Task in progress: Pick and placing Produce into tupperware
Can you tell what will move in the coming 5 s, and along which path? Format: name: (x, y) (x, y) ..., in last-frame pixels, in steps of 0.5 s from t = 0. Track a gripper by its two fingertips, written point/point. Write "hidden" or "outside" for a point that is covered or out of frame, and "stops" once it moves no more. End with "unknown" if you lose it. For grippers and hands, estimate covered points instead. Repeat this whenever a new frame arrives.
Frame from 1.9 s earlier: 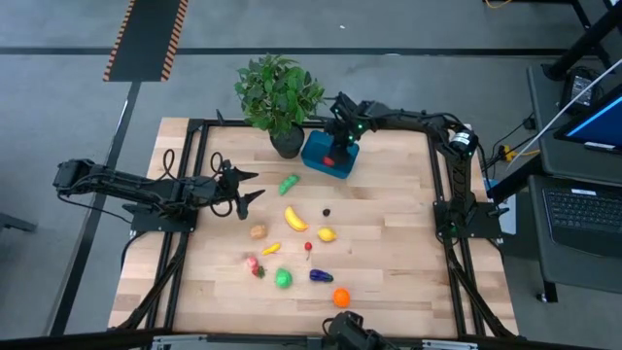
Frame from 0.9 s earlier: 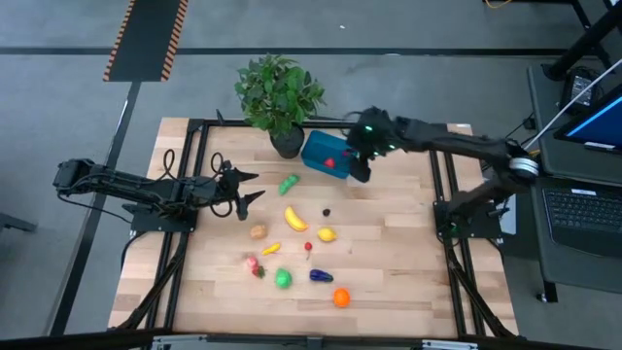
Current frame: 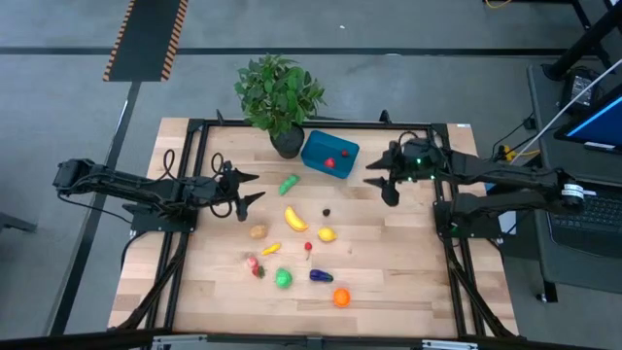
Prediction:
robot's right gripper: (364, 183)/(365, 171) (363, 219)/(361, 206) (360, 218)/(358, 205) (360, 218)/(358, 205) (356, 217)/(354, 204) (341, 220)/(341, 204) (334, 228)/(333, 209) (331, 242)/(329, 223) (326, 245)/(326, 226) stops

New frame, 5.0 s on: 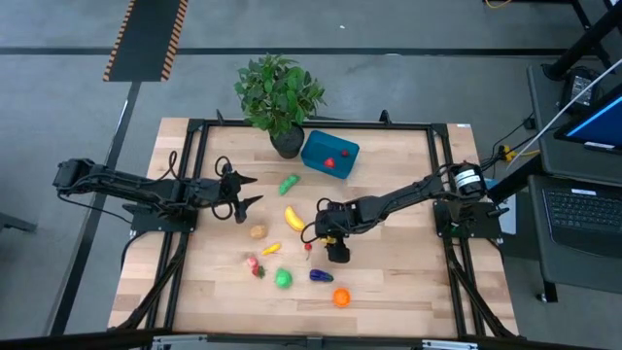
yellow toy lemon: (327, 235) (327, 237) (327, 237) (327, 236) (340, 224) (354, 213) (367, 202) (374, 197) (375, 198) (375, 199) (377, 180)
robot's right gripper: (326, 248)/(326, 230) (328, 248)/(326, 230) (327, 245)/(326, 231) (327, 244)/(326, 231) (325, 240)/(325, 227) (345, 218)/(346, 204) (362, 208)/(364, 194) (368, 205)/(369, 191) (370, 207)/(369, 193) (370, 207)/(369, 193) (369, 182)/(374, 170)

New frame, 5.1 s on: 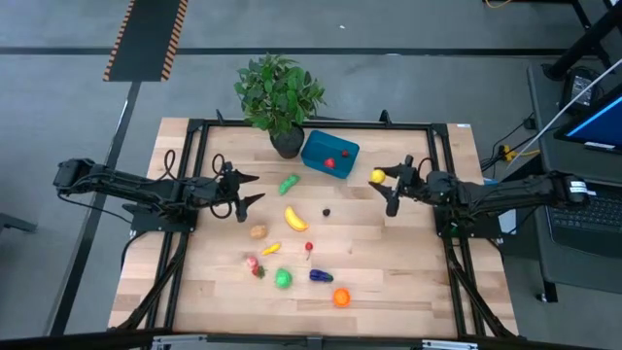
yellow toy lemon: (378, 176) (374, 170) (363, 150) (356, 140) (349, 140) (346, 141) (344, 142) (343, 143) (335, 144) (329, 145) (325, 144)
robot's right gripper: (369, 182)/(374, 170) (365, 174)/(371, 163) (355, 154)/(362, 143) (347, 148)/(352, 137) (345, 149)/(347, 138) (342, 152)/(343, 141) (340, 151)/(342, 140) (340, 151)/(342, 140) (333, 154)/(335, 144) (323, 150)/(324, 140) (323, 152)/(324, 142)

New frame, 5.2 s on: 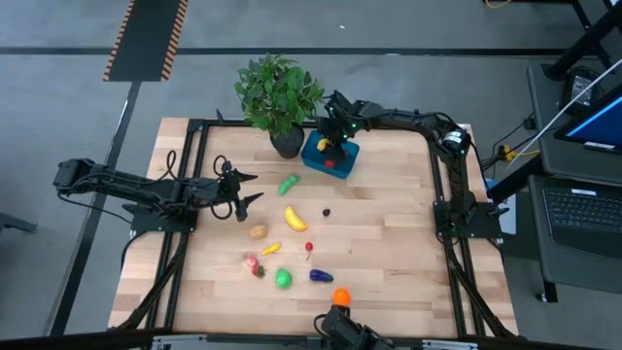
yellow toy lemon: (324, 144) (319, 150) (314, 156) stops
robot's left gripper: (258, 178)/(264, 193) (258, 178)/(264, 193) (258, 178)/(264, 193) (258, 174)/(264, 190) (261, 182)/(265, 199) (264, 198)/(265, 215) (263, 194)/(265, 210) (263, 188)/(267, 203) (272, 184)/(278, 198) (280, 180)/(287, 193) (284, 179)/(290, 191)
robot's right gripper: (322, 153)/(324, 143) (319, 151)/(321, 138) (319, 150)/(322, 140) (329, 149)/(332, 139) (349, 174)/(349, 162) (361, 193)/(358, 179) (359, 196)/(356, 184) stops

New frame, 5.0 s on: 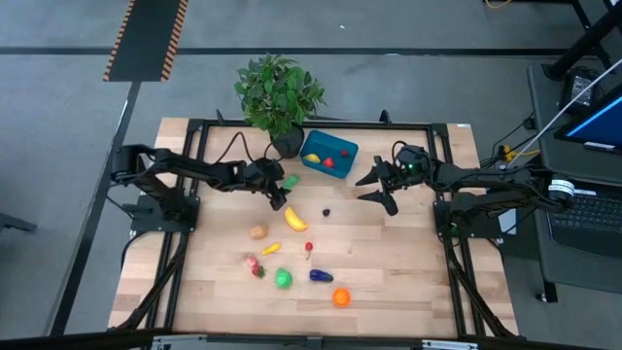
green toy pea pod: (288, 184) (289, 184) (289, 184) (289, 184) (289, 185) (288, 185) (284, 185) (281, 185) (278, 188) (275, 194) (273, 203)
robot's left gripper: (284, 179)/(290, 191) (286, 180)/(292, 192) (283, 181)/(291, 192) (284, 185)/(289, 191) (285, 186)/(289, 191) (285, 181)/(288, 186) (277, 178)/(280, 184) (276, 182)/(278, 189) (280, 191)/(281, 198) (274, 193)/(275, 200) (275, 204)/(274, 211)

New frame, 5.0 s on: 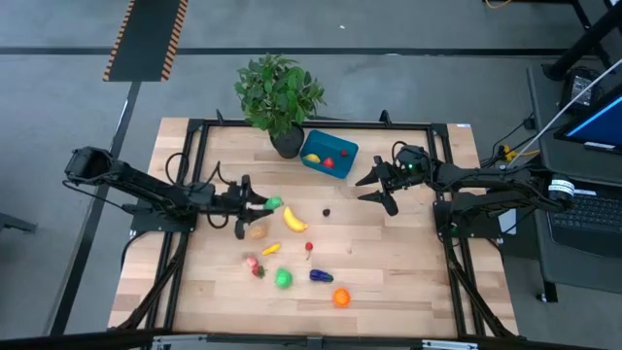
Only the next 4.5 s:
green toy pea pod: (273, 203) (275, 207) (290, 198) (304, 189) (314, 178) (321, 167) (323, 160) (327, 156) (334, 157) (330, 149)
robot's left gripper: (275, 204)/(274, 211) (275, 207)/(274, 214) (290, 194)/(292, 201) (301, 189)/(304, 196) (312, 178)/(315, 184) (314, 166)/(317, 172) (313, 158)/(317, 164) (321, 157)/(325, 163) (328, 156)/(331, 162) (325, 149)/(329, 155)

